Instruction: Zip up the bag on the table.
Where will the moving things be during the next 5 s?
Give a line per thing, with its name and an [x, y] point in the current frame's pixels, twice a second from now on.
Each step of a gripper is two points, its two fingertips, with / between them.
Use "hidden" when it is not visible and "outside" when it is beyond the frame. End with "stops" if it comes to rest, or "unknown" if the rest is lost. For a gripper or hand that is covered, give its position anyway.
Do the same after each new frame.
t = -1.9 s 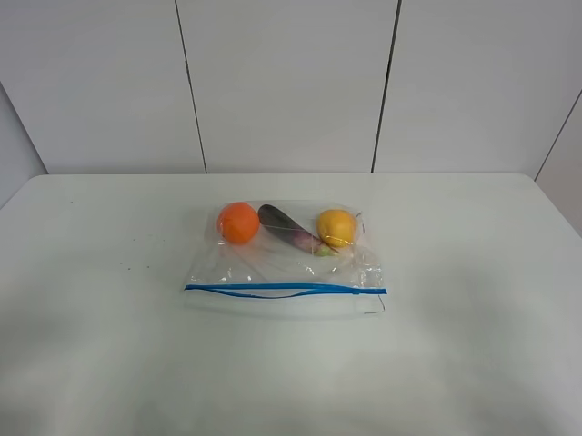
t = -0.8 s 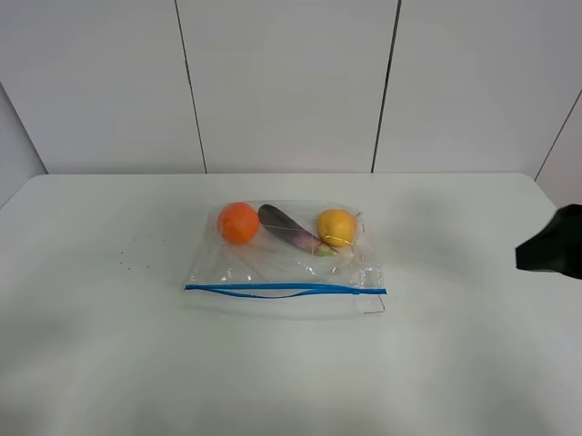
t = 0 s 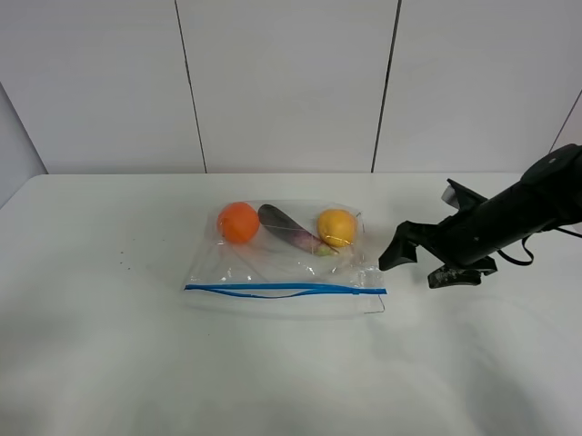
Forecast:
clear zip bag of produce with blue zipper: [286, 250] [286, 250] [285, 248] [284, 246] [279, 241] [272, 228] [269, 217] stops
right gripper: [380, 269]/[429, 286] [356, 262]/[398, 281] [357, 267]/[385, 281] [357, 272]/[372, 282] [352, 267]/[358, 275] [338, 245]/[342, 252] [329, 225]/[331, 230] [329, 219]/[331, 225] stops

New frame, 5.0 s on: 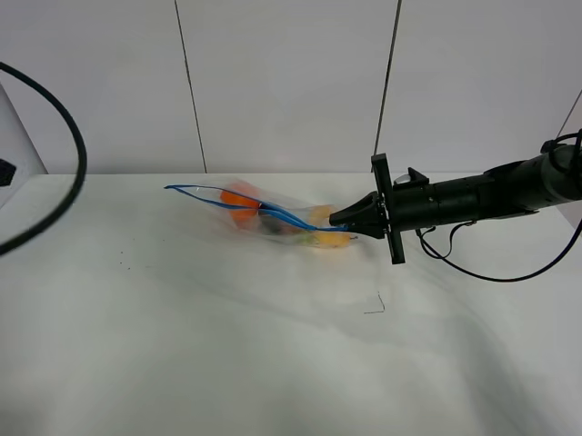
left gripper: outside outside outside [288, 158]/[295, 216] [319, 188]/[327, 240] [330, 207]/[335, 250] [328, 219]/[330, 246] [327, 221]/[329, 243] [325, 221]/[327, 233] [318, 220]/[319, 229] [310, 218]/[311, 227]

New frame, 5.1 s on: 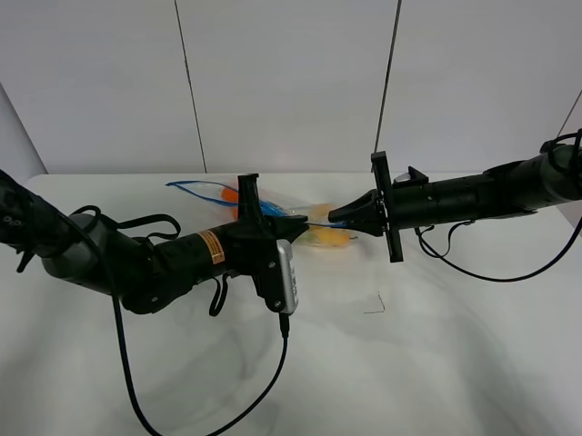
left gripper: [308, 218]/[309, 226] [255, 195]/[257, 203] [216, 183]/[218, 190] [192, 179]/[194, 186] [177, 181]/[180, 187] [169, 179]/[173, 189] [152, 177]/[167, 193] [129, 184]/[164, 202] [105, 203]/[152, 215] [85, 228]/[138, 237] [55, 251]/[113, 250]

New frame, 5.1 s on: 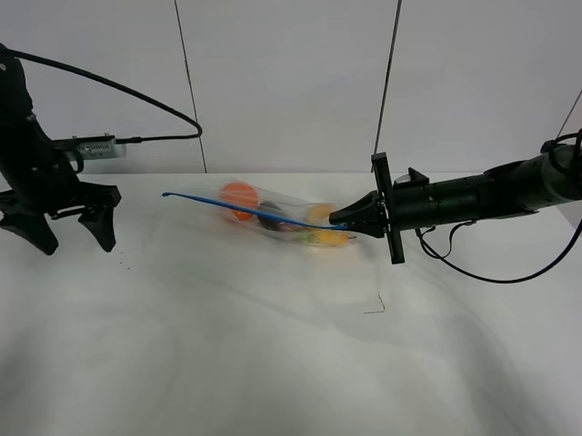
clear zip bag of produce with blue zipper: [270, 213] [270, 213] [270, 213] [270, 213] [270, 213] [270, 213] [269, 216] [266, 233] [262, 250] [260, 259] [260, 259]
right gripper: [329, 216]/[330, 223] [329, 216]/[330, 223] [329, 217]/[331, 223] [329, 217]/[331, 223] [329, 217]/[331, 223] [329, 217]/[331, 223] [330, 220]/[331, 226] [371, 213]/[394, 219] [412, 206]/[457, 211] [452, 231]/[509, 236] [490, 296]/[546, 302]

